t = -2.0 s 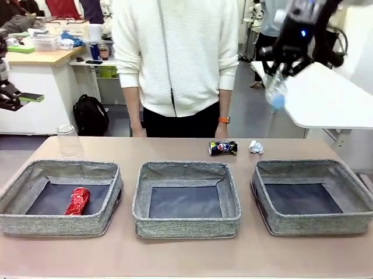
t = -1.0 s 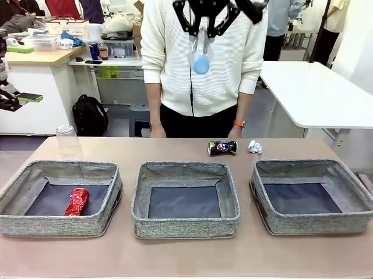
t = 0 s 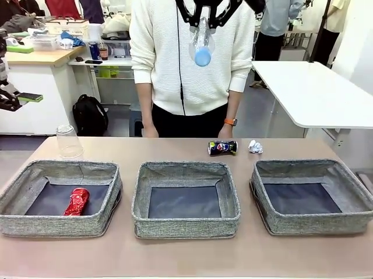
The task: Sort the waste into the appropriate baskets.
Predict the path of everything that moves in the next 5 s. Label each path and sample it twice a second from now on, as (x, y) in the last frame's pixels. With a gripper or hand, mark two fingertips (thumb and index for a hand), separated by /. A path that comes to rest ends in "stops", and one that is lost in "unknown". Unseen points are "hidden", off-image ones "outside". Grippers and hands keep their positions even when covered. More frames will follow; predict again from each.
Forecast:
clear plastic bottle with blue cap: (202, 44) (202, 44) (202, 44) (206, 46) (211, 49) (217, 52) (269, 101) (318, 153) (313, 163) (303, 172) (292, 181)
hand on the right: (218, 144)/(221, 152) (226, 127)/(229, 136) (235, 110)/(237, 121) (242, 113)/(250, 124) (249, 121)/(264, 133) (256, 128)/(279, 141) (259, 130)/(283, 143) stops
robot's right gripper: (205, 45)/(197, 44) (205, 45)/(197, 44) (205, 45)/(197, 44) (205, 45)/(197, 44) (205, 45)/(197, 44) (211, 50)/(204, 49) (298, 104)/(291, 104) (315, 151)/(308, 150) (309, 161)/(303, 159) (314, 161)/(299, 157) (324, 158)/(294, 150)

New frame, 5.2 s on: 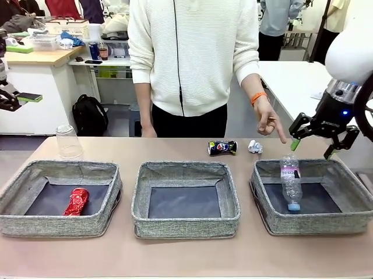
hand on the left: (157, 142)/(153, 151) (152, 142)/(147, 152) (139, 143)/(136, 152) (140, 143)/(136, 152) (146, 143)/(142, 152) (151, 142)/(147, 151) (154, 142)/(149, 151) stops
hand on the right: (261, 130)/(285, 142) (220, 116)/(217, 118) (209, 142)/(213, 151) (207, 143)/(210, 151) (209, 144)/(212, 152) (211, 128)/(211, 138) (206, 117)/(218, 132) (206, 114)/(222, 131) stops
robot's right gripper: (325, 158)/(293, 148) (294, 135)/(273, 111) (285, 99)/(286, 54) (285, 99)/(284, 55) (285, 99)/(284, 56) (285, 100)/(284, 56) (285, 100)/(284, 56) (285, 100)/(284, 56) (285, 100)/(284, 56) (277, 116)/(259, 91) (275, 116)/(254, 121)

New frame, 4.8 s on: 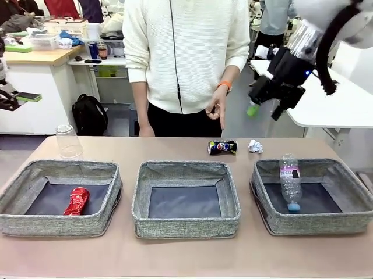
hand on the right: (207, 112)/(223, 130) (207, 113)/(224, 130) (207, 113)/(223, 130) (206, 113)/(223, 130) (206, 112)/(222, 130) (205, 113)/(221, 130) (204, 113)/(220, 130) (204, 113)/(219, 131) (204, 113)/(219, 131) (203, 113)/(218, 131) (203, 114)/(212, 128)
robot's right gripper: (273, 120)/(250, 114) (265, 113)/(256, 125) (250, 127)/(255, 139) (245, 122)/(249, 136) (238, 120)/(240, 135) (235, 129)/(235, 144) (227, 136)/(227, 150) (226, 138)/(226, 152) (225, 144)/(227, 153) (225, 147)/(226, 153) (226, 151)/(227, 152)

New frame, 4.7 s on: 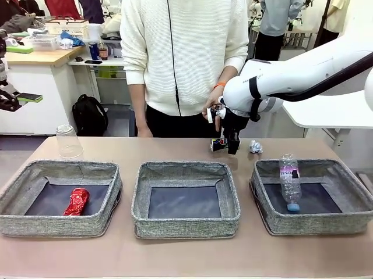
black Pepsi can: (225, 144) (229, 145) (232, 139) (233, 122) (223, 108) (206, 94) (189, 81) (186, 78) (186, 75) (187, 60) (189, 43)
hand on the left: (153, 142)/(149, 151) (151, 142)/(147, 151) (147, 143)/(143, 152) (138, 143)/(135, 152) (137, 144)/(134, 153) (142, 144)/(138, 153) (147, 144)/(143, 153) (152, 144)/(148, 153) (152, 144)/(149, 153) stops
hand on the right: (203, 113)/(218, 131) (203, 114)/(208, 126) (203, 120)/(203, 129) (205, 136)/(207, 145) (207, 143)/(210, 152) (209, 144)/(212, 152) (212, 145)/(215, 153) (216, 146)/(219, 154) stops
robot's right gripper: (225, 148)/(226, 152) (228, 152)/(228, 152) (237, 145)/(237, 145) (232, 127)/(232, 127) (230, 131)/(230, 131) (196, 101)/(196, 101) (182, 93)/(182, 93) (182, 93)/(182, 93) (181, 92)/(181, 92) (185, 77)/(185, 77) (191, 61)/(191, 61)

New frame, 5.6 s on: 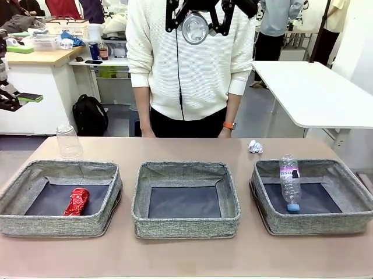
black Pepsi can: (195, 28) (195, 28) (195, 28) (195, 28) (195, 28) (195, 28) (194, 30) (142, 87) (107, 127) (88, 144) (79, 150)
hand on the left: (156, 143)/(152, 152) (156, 143)/(153, 152) (158, 141)/(154, 150) (156, 133)/(150, 142) (142, 129)/(127, 139) (122, 137)/(88, 148) (122, 137)/(89, 148) (122, 136)/(89, 148) (122, 137)/(90, 148) (123, 136)/(91, 147) (124, 135)/(92, 146)
robot's left gripper: (31, 54)/(40, 97) (31, 54)/(40, 97) (31, 54)/(40, 97) (31, 54)/(40, 97) (31, 54)/(40, 97) (31, 54)/(40, 97) (31, 55)/(40, 98) outside outside outside outside
robot's right gripper: (197, 49)/(197, 49) (197, 49)/(197, 49) (197, 49)/(197, 49) (197, 49)/(197, 49) (197, 49)/(197, 49) (197, 49)/(197, 49) (197, 50)/(197, 50) (151, 94)/(151, 94) (106, 142)/(106, 142) (97, 154)/(97, 154) (88, 156)/(84, 160)

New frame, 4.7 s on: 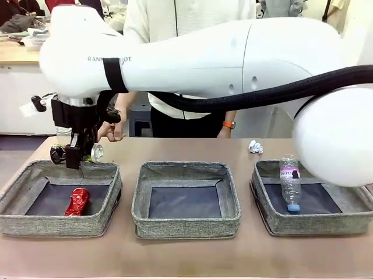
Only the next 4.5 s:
black Pepsi can: (77, 153) (80, 148) (79, 186) (79, 202) stops
hand on the left: (124, 135)/(91, 146) (124, 135)/(92, 146) (124, 134)/(92, 146) (131, 130)/(113, 140) (136, 133)/(129, 142) (137, 141)/(132, 150) (143, 143)/(139, 152) (151, 143)/(147, 152) (155, 143)/(151, 151) (156, 142)/(152, 151)
hand on the right: (217, 145)/(220, 153) (217, 145)/(220, 153) (216, 144)/(219, 152) (213, 144)/(216, 152) (208, 144)/(211, 152) (203, 144)/(206, 152) (207, 144)/(210, 152) (213, 145)/(216, 153) (218, 146)/(221, 154) (219, 146)/(221, 154)
robot's left gripper: outside outside outside outside outside outside outside outside (13, 57)/(27, 100) (22, 56)/(36, 98)
robot's right gripper: (85, 163)/(85, 163) (93, 147)/(82, 161) (93, 145)/(79, 161) (93, 139)/(76, 155) (102, 127)/(77, 140) (163, 107)/(134, 105) (183, 116)/(158, 112) (208, 101)/(186, 86) (296, 82)/(306, 39) (298, 117)/(304, 79)

